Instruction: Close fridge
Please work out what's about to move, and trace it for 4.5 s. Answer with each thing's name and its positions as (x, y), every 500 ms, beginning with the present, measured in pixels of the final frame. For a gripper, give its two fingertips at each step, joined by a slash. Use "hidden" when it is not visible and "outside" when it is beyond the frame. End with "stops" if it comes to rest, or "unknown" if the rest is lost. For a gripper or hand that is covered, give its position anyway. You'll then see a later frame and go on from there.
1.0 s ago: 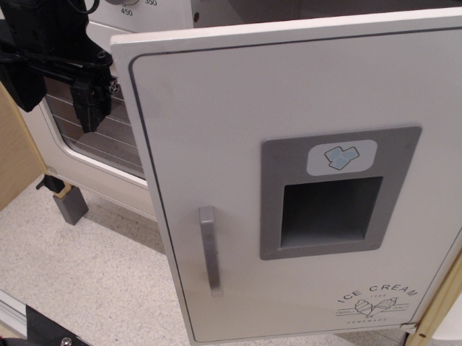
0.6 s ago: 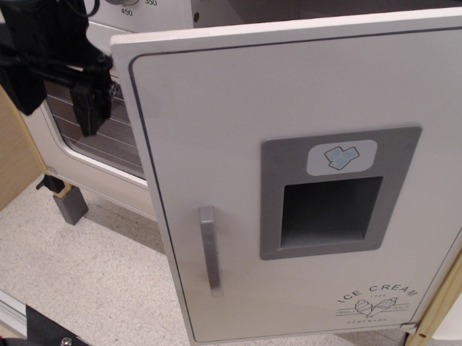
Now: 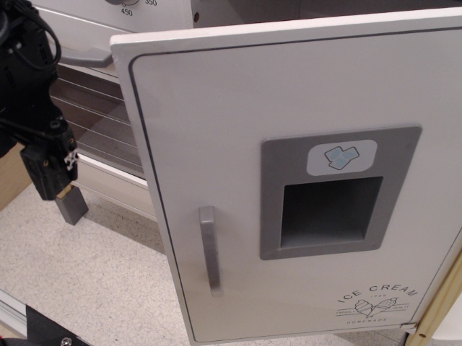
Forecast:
white toy fridge door: (307, 180) (307, 180) (307, 180) (307, 174) (312, 149) (320, 134) (326, 126) (328, 125) stops
black robot gripper: (0, 161)/(48, 199) (64, 207)/(136, 247) (180, 220)/(261, 254) (241, 188)/(325, 207) (246, 149)/(320, 161) (244, 117)/(312, 124) (250, 97)/(316, 100) (251, 94)/(316, 98) (251, 92)/(315, 97) (214, 110)/(279, 120)

